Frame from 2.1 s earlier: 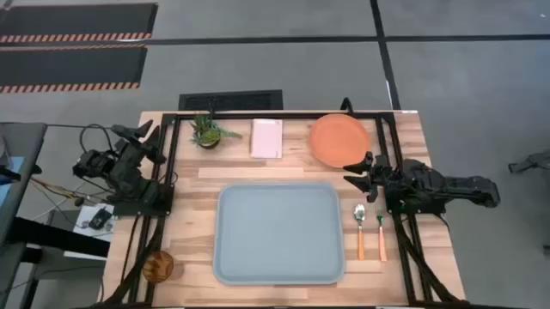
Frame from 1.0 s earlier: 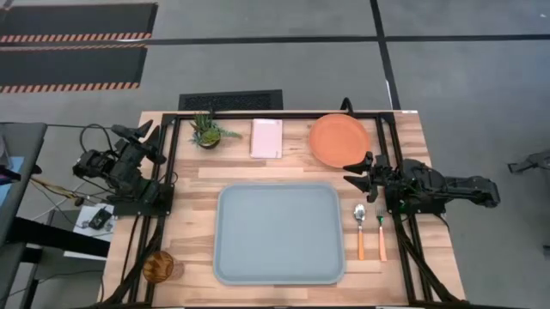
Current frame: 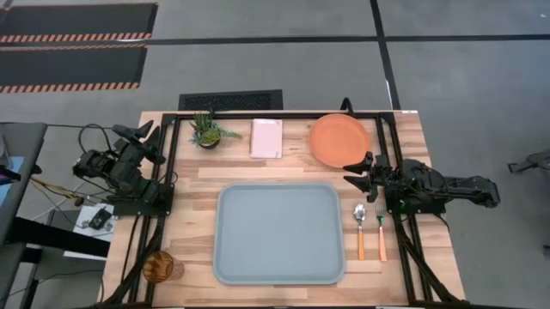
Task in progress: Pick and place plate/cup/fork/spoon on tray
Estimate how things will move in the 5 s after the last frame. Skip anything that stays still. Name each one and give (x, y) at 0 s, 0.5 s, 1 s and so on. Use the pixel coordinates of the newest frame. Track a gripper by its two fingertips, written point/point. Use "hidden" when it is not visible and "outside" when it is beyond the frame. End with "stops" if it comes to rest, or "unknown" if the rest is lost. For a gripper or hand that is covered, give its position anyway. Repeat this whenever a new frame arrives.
robot's left gripper: (159, 126)/(155, 121) (159, 125)/(154, 121) (159, 125)/(154, 121) (158, 125)/(155, 121) (163, 128)/(161, 124) (193, 142)/(189, 146) (197, 199)/(201, 209) (160, 231)/(162, 246) (153, 239)/(155, 254) (158, 247)/(159, 262) (156, 252)/(157, 256)
robot's right gripper: (344, 177)/(343, 168) (344, 177)/(343, 168) (344, 177)/(343, 167) (344, 175)/(343, 169) (345, 173)/(343, 169) (348, 166)/(346, 161) stops

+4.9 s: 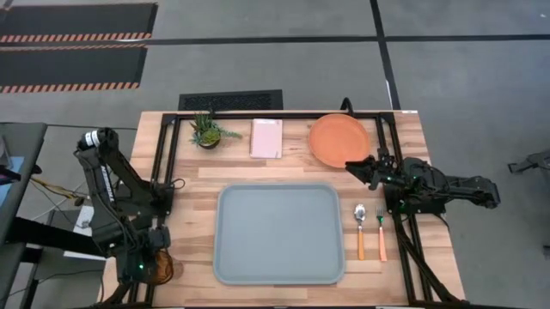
amber plastic cup: (162, 268) (172, 263) (197, 221) (221, 191) (231, 190) (233, 191) (233, 193) (233, 194) (232, 193) stops
robot's left gripper: (155, 250)/(156, 259) (164, 255)/(164, 255) (185, 216)/(185, 216) (217, 183)/(217, 183) (225, 183)/(225, 183) (226, 184)/(226, 184) (226, 184)/(226, 184) (225, 185)/(225, 185) stops

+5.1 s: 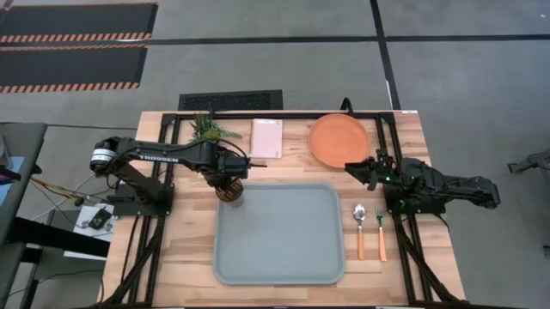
orange plate: (339, 140) (339, 140) (339, 140) (339, 140) (339, 140) (338, 140) (332, 141) (325, 139) (318, 128) (310, 119) (305, 119)
robot's left gripper: (222, 183)/(222, 184) (220, 180)/(224, 184) (221, 172)/(230, 180) (231, 154)/(240, 163) (235, 142)/(243, 151) (235, 136)/(243, 145) (235, 132)/(243, 141) (239, 129)/(248, 137) (257, 122)/(265, 126) (270, 118)/(276, 119) (275, 122)/(280, 123)
robot's right gripper: (345, 169)/(345, 165) (345, 169)/(345, 165) (345, 167)/(345, 165) (349, 141)/(353, 140) (356, 155)/(370, 159) (356, 150)/(369, 155) (358, 156)/(364, 159) (350, 148)/(351, 148) (343, 125)/(343, 125) (338, 123)/(339, 123) (333, 123)/(333, 123)

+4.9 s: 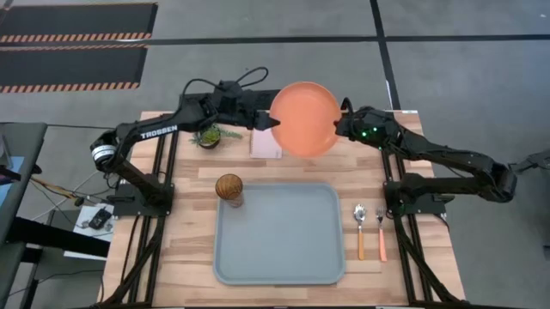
orange plate: (305, 119) (303, 117) (291, 127) (263, 154) (235, 224) (234, 253) (240, 252) (248, 245) stops
robot's left gripper: (274, 121)/(280, 122) (273, 123)/(273, 123) (267, 118)/(267, 118) (230, 144)/(230, 144) (196, 224)/(196, 224) (200, 253)/(200, 253) (210, 250)/(210, 250) (220, 244)/(220, 244) stops
robot's right gripper: (333, 122)/(334, 122) (330, 125)/(332, 125) (340, 116)/(345, 116) (342, 125)/(347, 123) (339, 130)/(344, 129) stops

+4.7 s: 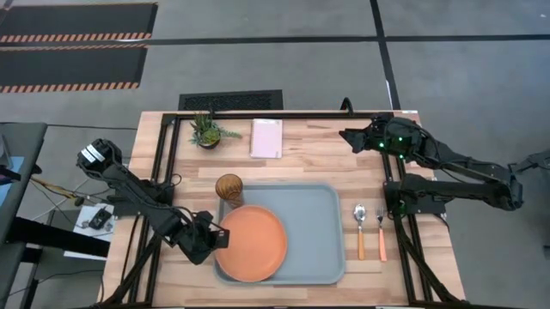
spoon with orange handle: (360, 232) (360, 232) (360, 232) (360, 232) (360, 232) (360, 232) (360, 232) (360, 232) (362, 232) (357, 218) (339, 204)
robot's left gripper: (222, 244)/(222, 244) (219, 243)/(224, 243) (216, 241)/(227, 241) (209, 241)/(223, 242) (212, 221)/(219, 217) (215, 187)/(216, 183) (245, 164)/(250, 163) (272, 155)/(278, 156) (281, 157)/(287, 158) (281, 155)/(287, 154) (294, 178)/(301, 173)
robot's right gripper: (339, 131)/(344, 129) (339, 131)/(344, 129) (339, 132)/(344, 130) (338, 134)/(344, 132) (338, 178)/(346, 176) (350, 224)/(358, 222) (363, 235)/(373, 234) (356, 237)/(366, 235) (360, 234)/(361, 234) (359, 226)/(361, 226) (336, 213)/(338, 212)

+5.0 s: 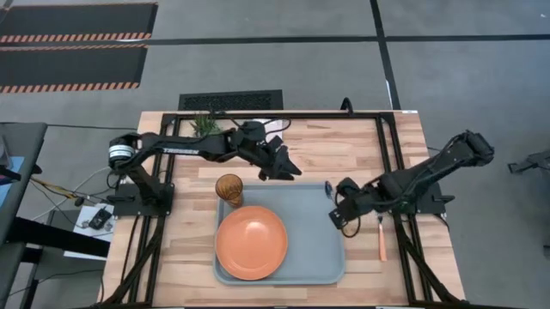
spoon with orange handle: (339, 204) (326, 201) (316, 198) (316, 198) (316, 199) (316, 199) (316, 199) (316, 198) (316, 211) (310, 229) (305, 237)
robot's left gripper: (294, 178)/(301, 173) (297, 182)/(304, 178) (295, 183)/(302, 179) (296, 183)/(298, 182) (298, 185)/(299, 185) (298, 186)/(298, 186) (299, 183)/(299, 183) (300, 182)/(300, 182) (300, 179)/(300, 179) (304, 212)/(304, 212) (303, 215)/(303, 215)
robot's right gripper: (336, 213)/(338, 212) (317, 203)/(318, 201) (311, 204)/(313, 202) (311, 204)/(313, 202) (313, 206)/(314, 204) (315, 208)/(317, 203) (325, 221)/(332, 209) (353, 254)/(359, 241) (372, 258)/(380, 245) (371, 255)/(379, 243) (368, 253)/(376, 241)

